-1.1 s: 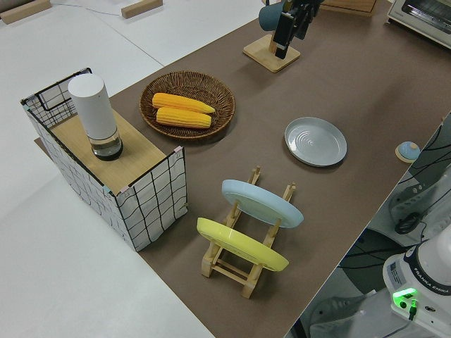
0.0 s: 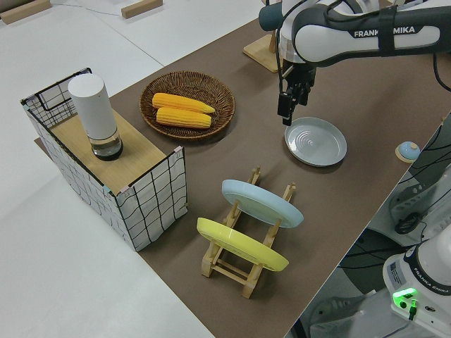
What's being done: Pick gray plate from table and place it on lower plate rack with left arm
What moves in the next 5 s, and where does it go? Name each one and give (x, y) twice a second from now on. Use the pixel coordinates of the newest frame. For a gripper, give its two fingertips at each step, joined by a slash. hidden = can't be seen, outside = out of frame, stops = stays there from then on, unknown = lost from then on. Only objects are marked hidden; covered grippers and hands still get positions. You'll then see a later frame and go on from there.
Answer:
gray plate: (316, 142) (316, 142) (315, 141) (314, 139) (313, 136) (307, 128) (300, 125) (293, 136) (286, 146) (282, 157) (277, 168)
robot gripper: (287, 125)/(303, 104) (289, 147)/(303, 127) (291, 160)/(303, 142) (294, 157)/(302, 145) (297, 155)/(300, 149) (294, 143)/(296, 140) (289, 136)/(291, 132) (284, 139)/(286, 135) (278, 142)/(281, 138) (275, 148)/(278, 143) (272, 153)/(274, 149)

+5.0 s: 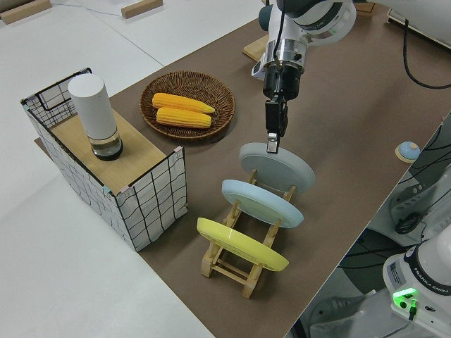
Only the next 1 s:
robot gripper: (272, 153)/(274, 149) (275, 143)/(279, 140) (278, 135)/(283, 132)

